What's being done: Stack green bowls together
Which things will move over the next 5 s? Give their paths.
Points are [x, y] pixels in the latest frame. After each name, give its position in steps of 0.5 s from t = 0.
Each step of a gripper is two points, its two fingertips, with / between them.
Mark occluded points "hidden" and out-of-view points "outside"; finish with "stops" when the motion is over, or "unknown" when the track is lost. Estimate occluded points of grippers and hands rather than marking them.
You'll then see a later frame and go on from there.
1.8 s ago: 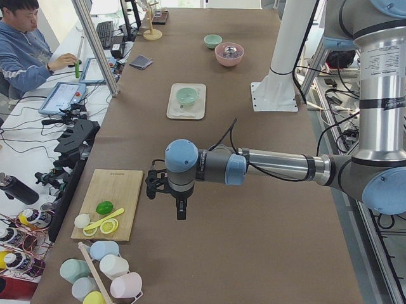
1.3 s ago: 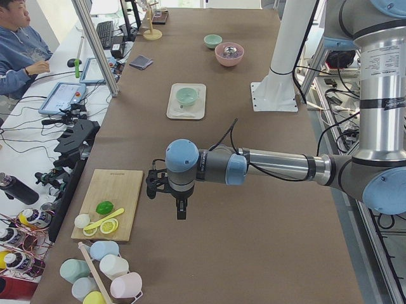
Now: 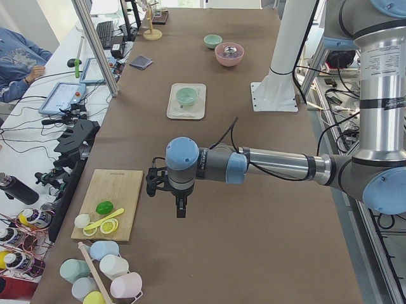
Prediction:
robot's left gripper: [181, 213]/[182, 189] [181, 213]/[182, 189] [180, 212]/[181, 189] [175, 205]/[178, 182] [173, 192]/[175, 171] [174, 173]/[173, 154] [177, 165]/[176, 147] [177, 165]/[177, 148] [175, 166]/[176, 150] [175, 167]/[176, 151] [174, 169]/[175, 153]
robot's right gripper: [207, 3]/outside [207, 3]/outside [207, 3]/outside [206, 7]/[209, 4] [202, 10]/[202, 8] [194, 18]/[195, 16] [201, 31]/[200, 27] [211, 35]/[209, 31] [213, 37]/[211, 32] [212, 39]/[211, 34] [212, 39]/[211, 37]

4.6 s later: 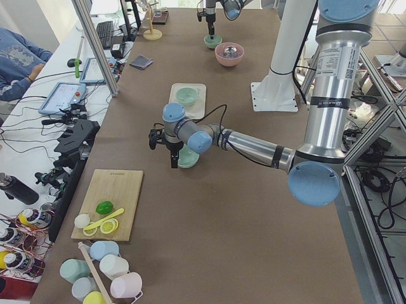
green bowl: [187, 157] [187, 157] [187, 157] [186, 156] [186, 155] [183, 144] [181, 123] [185, 104] [187, 93] [187, 94] hidden
green bowl: [213, 41] [211, 40] [210, 39] [206, 38] [201, 37] [195, 36] [188, 38] [185, 42] [183, 45] [183, 50] [183, 60]
robot's left gripper: [175, 167]/[176, 151] [174, 170]/[175, 154] [175, 172]/[176, 156] [182, 171]/[184, 157] [186, 169]/[186, 163] [187, 159]/[187, 158] [181, 126]/[181, 126] [187, 103]/[187, 103] [188, 96]/[188, 96] [187, 99]/[187, 93] [182, 104]/[182, 90]
robot's right gripper: [212, 39]/[211, 35] [212, 39]/[212, 38] [210, 37]/[210, 37] [203, 34]/[203, 34] [201, 33]/[201, 33] [196, 33]/[196, 33] [189, 36]/[189, 36] [186, 40]/[186, 40] [185, 42]/[185, 42] [185, 45]/[185, 45] [186, 59]/[186, 59]

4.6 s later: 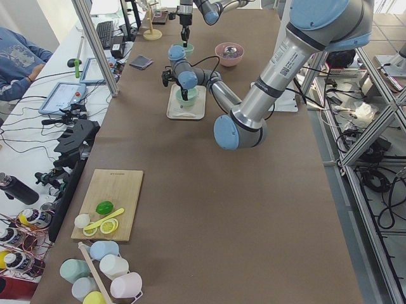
green bowl: [183, 51] [183, 63] [183, 75] [184, 84] [186, 91] stops
robot's left gripper: [186, 100]/[186, 92] [180, 108]/[180, 94] [175, 120]/[176, 104] [175, 121]/[176, 105] [174, 121]/[175, 105] [169, 124]/[170, 107] [159, 156]/[165, 139] [166, 193]/[174, 174] [174, 214]/[181, 193] [174, 217]/[180, 195] [173, 214]/[179, 192]
robot's right gripper: [185, 48]/[185, 48] [186, 63]/[187, 63] [186, 77]/[186, 77] [187, 80]/[187, 80] [185, 82]/[188, 79] [176, 54]/[181, 51] [178, 26]/[180, 23] [190, 13]/[189, 8] [194, 9]/[194, 4] stops

